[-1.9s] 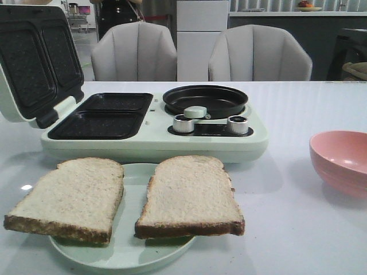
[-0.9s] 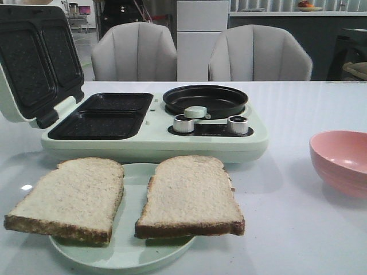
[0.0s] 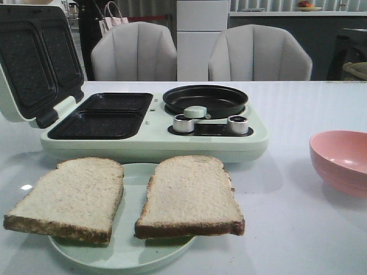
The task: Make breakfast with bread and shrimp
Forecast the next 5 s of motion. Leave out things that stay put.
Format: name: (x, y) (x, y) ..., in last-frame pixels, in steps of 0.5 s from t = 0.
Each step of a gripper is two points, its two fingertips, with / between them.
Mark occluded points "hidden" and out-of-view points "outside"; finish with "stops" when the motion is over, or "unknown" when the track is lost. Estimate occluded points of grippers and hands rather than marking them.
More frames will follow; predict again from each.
bread slice: (68, 199) (68, 199) (68, 199) (68, 199) (68, 199) (68, 199) (68, 199) (68, 197) (78, 147) (93, 65) (108, 41)
robot's left gripper: outside outside outside outside outside (6, 164)/outside (38, 175)/(27, 231) (45, 185)/(38, 226) (40, 179)/(38, 195) (19, 28)/(24, 45) outside

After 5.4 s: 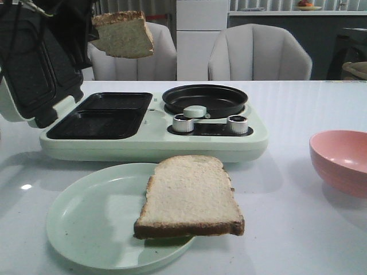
bread slice: (120, 35) (104, 60) (101, 70) (123, 75) (124, 80) (124, 95) (124, 100) stops
robot's left gripper: outside/(86, 5) (95, 32)/(98, 40) (72, 43)/(75, 51) (102, 44)/(105, 52) (95, 39)/(100, 54) (92, 46)/(99, 69) (57, 34)/(74, 54) outside/(28, 47) outside outside outside
robot's right gripper: outside outside outside outside outside outside outside outside outside outside (242, 149)/(291, 166)

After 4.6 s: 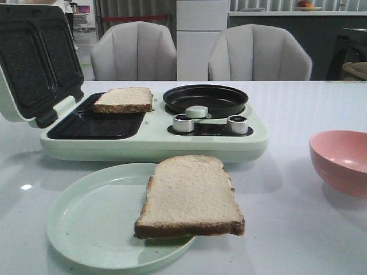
bread slice: (190, 197) (190, 197) (189, 198) (189, 200) (188, 201) (152, 130) (113, 67) (99, 83) (95, 102) (92, 114) (92, 114)
robot's right gripper: outside (230, 156)/(278, 173) (201, 171)/(243, 187) (197, 183)/(234, 197) (203, 186)/(221, 193) (201, 123)/(219, 131) (126, 44)/(143, 54) (101, 76)/(115, 84) (106, 85)/(131, 99) (144, 37)/(172, 44) (241, 23)/(271, 22)

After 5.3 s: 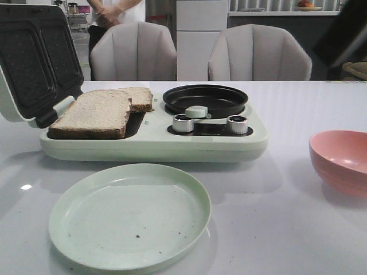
mint green sandwich maker lid: (37, 64) (37, 64) (37, 64) (37, 64) (37, 64) (37, 64) (40, 63) (61, 72) (94, 89) (97, 93) (97, 93)
robot's left gripper: outside outside outside outside outside outside outside (18, 27)/(23, 23) (58, 23)/(62, 20) outside outside
robot's right gripper: (324, 47)/(356, 44) outside outside stops

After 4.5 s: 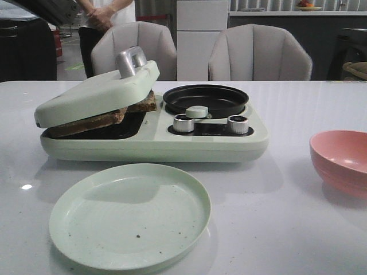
pink bowl: (346, 163) (346, 163) (346, 163) (346, 163) (346, 162) (345, 161) (342, 147) (329, 95) (271, 24) (231, 19) (224, 13)
shrimp: hidden hidden hidden hidden hidden hidden hidden (332, 113) (274, 48) (230, 45) (215, 65)

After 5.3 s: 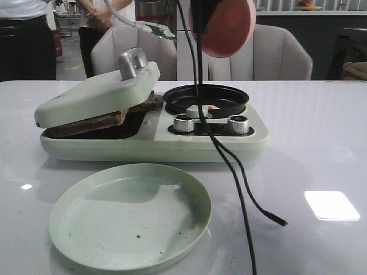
pink bowl: (222, 22) (224, 18) (267, 7) (326, 51) (338, 128) (339, 153) (339, 161) stops

